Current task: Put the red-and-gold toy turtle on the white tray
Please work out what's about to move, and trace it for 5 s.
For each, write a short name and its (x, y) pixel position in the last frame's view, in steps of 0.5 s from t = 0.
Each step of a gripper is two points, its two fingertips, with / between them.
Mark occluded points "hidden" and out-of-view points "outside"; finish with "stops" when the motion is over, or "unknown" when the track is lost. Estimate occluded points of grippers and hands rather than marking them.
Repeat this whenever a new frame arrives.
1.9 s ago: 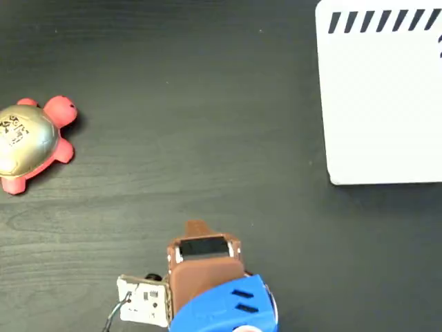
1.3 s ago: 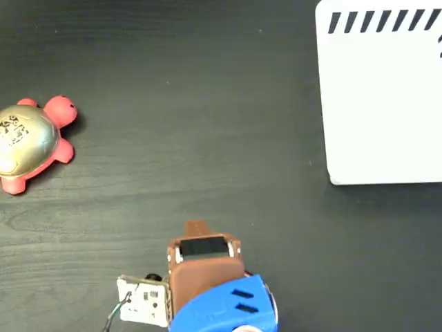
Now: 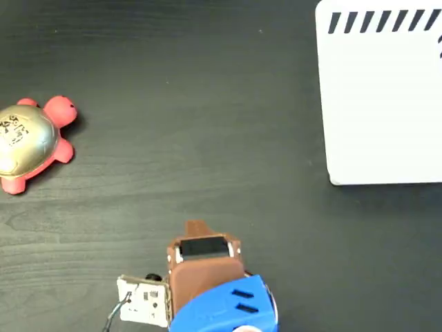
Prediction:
robot gripper: (194, 221)/(197, 224) (175, 212)/(178, 215) (122, 168)/(126, 172) (50, 120)/(57, 130) (12, 108)/(27, 134) (3, 111)/(27, 155) (7, 107)/(37, 164) (11, 107)/(42, 166) (14, 110)/(45, 168) (22, 111)/(50, 166) (23, 114)/(50, 166)

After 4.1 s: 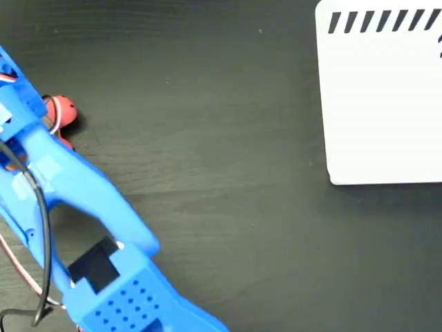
red-and-gold toy turtle: (26, 142) (30, 143) (32, 143) (32, 141) (51, 102) (139, 40) (296, 30) (367, 47) (394, 52) (412, 52) (407, 65)
robot gripper: (15, 111)/(46, 168) (23, 112)/(50, 166) (23, 115)/(50, 166) (20, 114)/(48, 164) (38, 74)/(64, 128) (131, 12)/(145, 72) (299, 4)/(292, 63) (376, 18)/(359, 77) (406, 24)/(383, 80) (426, 21)/(400, 81) (435, 15)/(404, 83)

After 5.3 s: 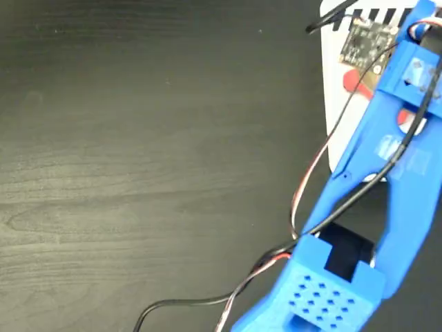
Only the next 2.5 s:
robot gripper: (439, 10)/(404, 83) outside outside (182, 106)/(185, 119) (184, 200)/(187, 204) (191, 218)/(193, 221)

